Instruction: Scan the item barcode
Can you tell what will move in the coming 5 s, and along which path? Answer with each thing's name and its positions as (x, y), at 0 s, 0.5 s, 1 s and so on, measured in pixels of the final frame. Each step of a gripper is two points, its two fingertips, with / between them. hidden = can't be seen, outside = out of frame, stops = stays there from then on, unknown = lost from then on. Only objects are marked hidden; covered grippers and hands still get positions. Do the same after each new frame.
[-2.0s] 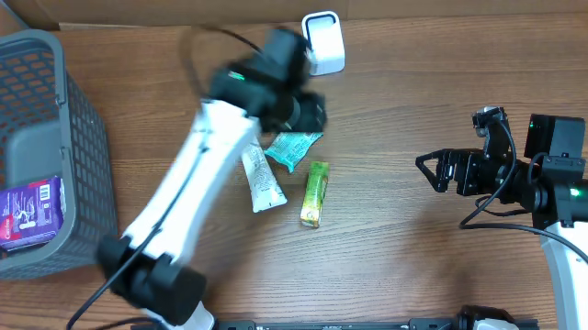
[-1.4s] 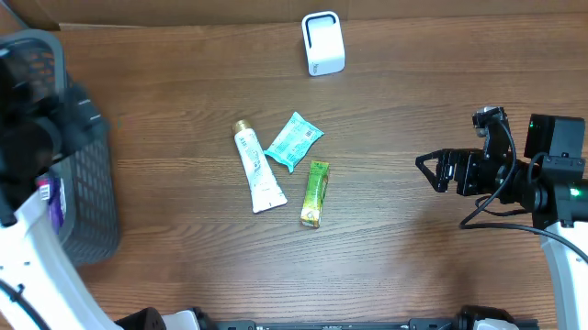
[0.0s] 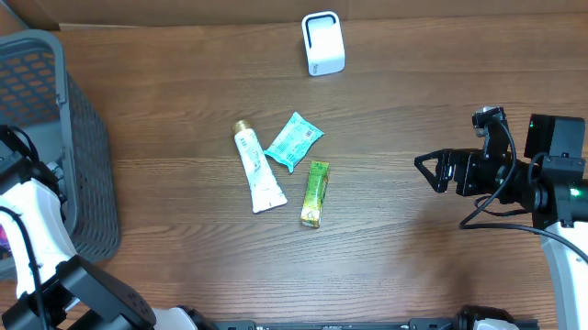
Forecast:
purple and red packet: (28, 214) hidden hidden (29, 211) (28, 169) (8, 143) (104, 138) (196, 183) (212, 194) stops
robot's left gripper: (25, 215)/(67, 183) (28, 233)/(71, 204) (18, 225)/(61, 199) (37, 220)/(48, 214) (43, 202)/(51, 196) outside (48, 92)/(59, 87) (186, 104)/(201, 102) (163, 98)/(198, 94) (112, 111)/(171, 97) (95, 114)/(154, 97)
robot's right gripper: (416, 162)/(452, 158) (416, 162)/(453, 158) (415, 162)/(450, 160) (415, 162)/(451, 161) (415, 162)/(451, 161) (415, 161)/(451, 159) (415, 162)/(451, 160) (415, 164)/(451, 162) (412, 155)/(445, 156) (343, 158)/(373, 156) (294, 181)/(329, 180)

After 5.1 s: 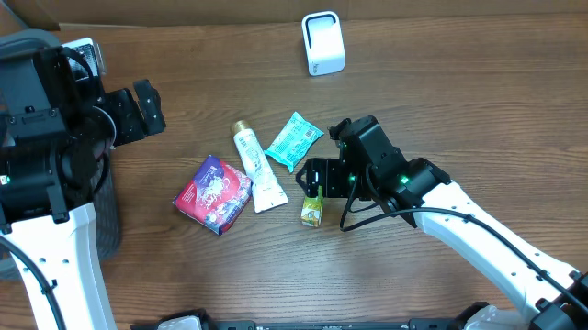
green drink carton: (315, 193) (315, 193) (315, 193) (337, 194) (345, 194) (346, 193) (346, 193) (343, 196) (338, 201) (334, 182) (341, 146)
robot's right gripper: (299, 179)/(335, 179) (298, 182)/(334, 180) (303, 192)/(333, 191) (331, 194)/(359, 196) (333, 189)/(365, 185) (346, 182)/(374, 177) (340, 190)/(360, 186) (340, 192)/(353, 189) (344, 190)/(344, 190) (338, 174)/(338, 174) (350, 142)/(350, 142)

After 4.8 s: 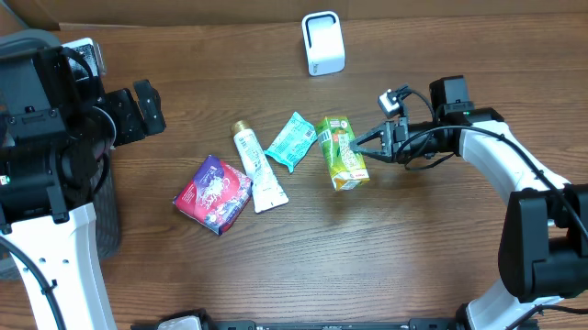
green drink carton: (342, 153) (339, 137) (353, 135) (358, 86) (356, 91) (357, 100) stops
robot's right gripper: (350, 147)/(350, 147) (349, 130)/(349, 130) (360, 127)/(360, 127) (366, 68)/(366, 68) (364, 27)/(364, 27) (346, 47)/(375, 40) (374, 67)/(411, 69) (369, 43)/(408, 42) (358, 83)/(389, 83) (355, 99)/(381, 100) (347, 102)/(365, 101)

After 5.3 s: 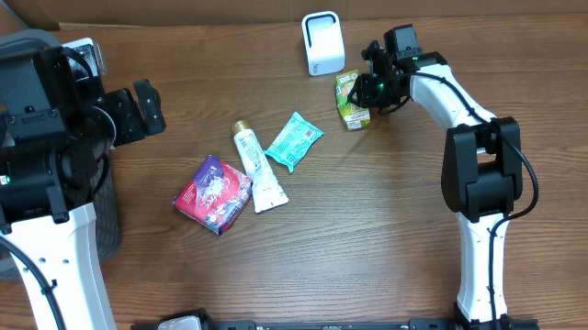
green drink carton: (353, 100) (338, 114) (333, 118) (334, 116) (335, 113) (336, 86) (338, 54) (331, 22) (338, 19) (372, 34) (422, 57)
robot's right gripper: (351, 101)/(360, 101) (343, 109)/(347, 109) (336, 105)/(357, 104) (328, 134)/(359, 124) (338, 134)/(359, 125) (347, 127)/(364, 120) (354, 87)/(369, 79) (343, 53)/(358, 44) (354, 46)/(367, 36) (352, 51)/(364, 42) (339, 70)/(354, 62)

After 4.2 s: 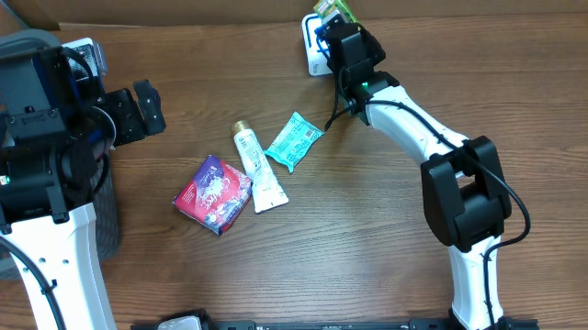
green drink carton: (338, 18) (389, 42) (439, 65) (490, 88) (487, 131) (486, 148) stops
robot's right gripper: (353, 46)/(366, 37) (347, 54)/(359, 46) (358, 71)/(375, 68) (477, 110)/(489, 120) (473, 152)/(482, 163) (467, 147)/(487, 168) (371, 116)/(392, 128) (276, 121)/(291, 125) (264, 138)/(280, 141) (282, 164)/(299, 168) (318, 132)/(341, 138)

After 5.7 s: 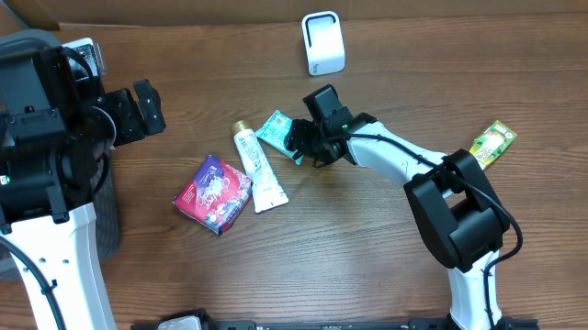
teal wipes packet: (287, 137) (282, 135) (298, 133) (318, 107) (339, 75) (347, 14) (369, 13) (341, 27) (334, 29) (335, 31) (338, 36)
robot's right gripper: (287, 141)/(310, 149) (297, 138)/(299, 139) (311, 135)/(312, 136) (351, 93)/(352, 93) (362, 68)/(363, 67) (375, 16)/(376, 16) (366, 12)/(367, 11) (340, 32)/(340, 31) (335, 32)/(335, 32) (336, 30)/(336, 29) (358, 31)/(358, 30)

